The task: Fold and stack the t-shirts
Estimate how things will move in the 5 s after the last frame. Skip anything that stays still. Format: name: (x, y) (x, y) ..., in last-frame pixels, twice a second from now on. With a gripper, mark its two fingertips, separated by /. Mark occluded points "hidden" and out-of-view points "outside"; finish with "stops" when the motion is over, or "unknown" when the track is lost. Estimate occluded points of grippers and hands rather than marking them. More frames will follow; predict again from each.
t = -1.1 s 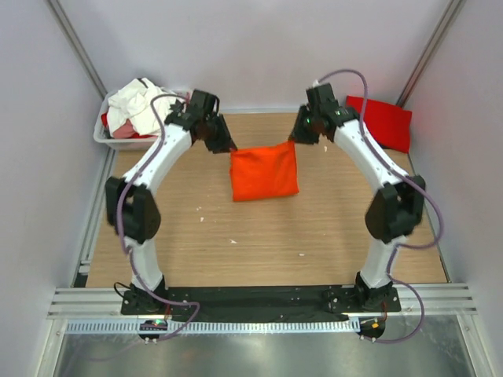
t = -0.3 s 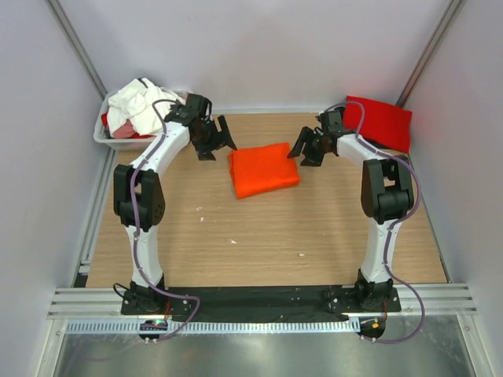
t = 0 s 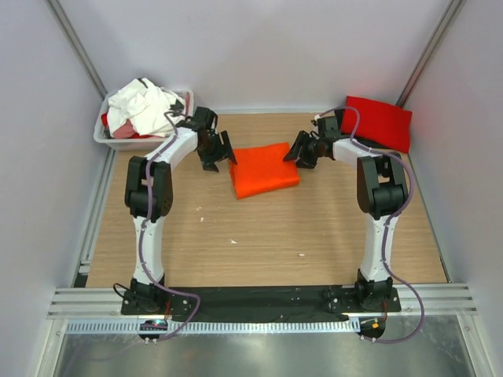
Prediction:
folded orange t-shirt: (264, 170) (255, 178) (259, 179) (259, 179) (258, 178) (279, 165) (302, 142) (326, 120) (348, 101) (360, 105) (365, 119)
robot's left gripper: (220, 170)/(236, 163) (236, 166)/(240, 164) (240, 169)/(240, 169) (242, 166)/(242, 166) (240, 166)/(247, 163) (195, 174)/(221, 168) (178, 224)/(205, 220) (174, 219)/(202, 214) stops
robot's right gripper: (284, 160)/(294, 165) (277, 183)/(286, 189) (300, 172)/(315, 182) (282, 169)/(293, 176) (283, 177)/(284, 177) (298, 155)/(299, 155) (339, 107)/(339, 107) (349, 100)/(350, 100) (357, 88)/(358, 88) (376, 90)/(377, 90) (388, 108)/(388, 108)

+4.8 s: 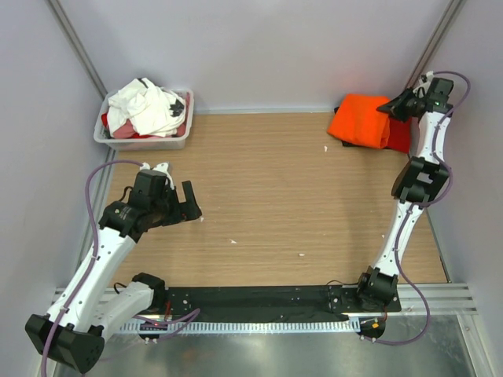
folded orange t-shirt: (361, 120) (368, 117) (370, 114) (371, 114) stops
robot's left gripper: (173, 218)/(200, 212) (173, 218)/(200, 212) (172, 218)/(200, 212) (171, 218)/(198, 211) (169, 216)/(197, 210) (167, 216)/(195, 209) (166, 216)/(194, 209) stops
robot's right gripper: (379, 109)/(380, 110) (391, 102)/(392, 103) (394, 103)/(396, 105) (389, 109)/(404, 119) (404, 110)/(422, 126) (396, 84)/(403, 95) (349, 100)/(352, 109) (357, 97)/(358, 107) (377, 99)/(376, 102) (378, 118)/(378, 120) (378, 119)/(376, 124)

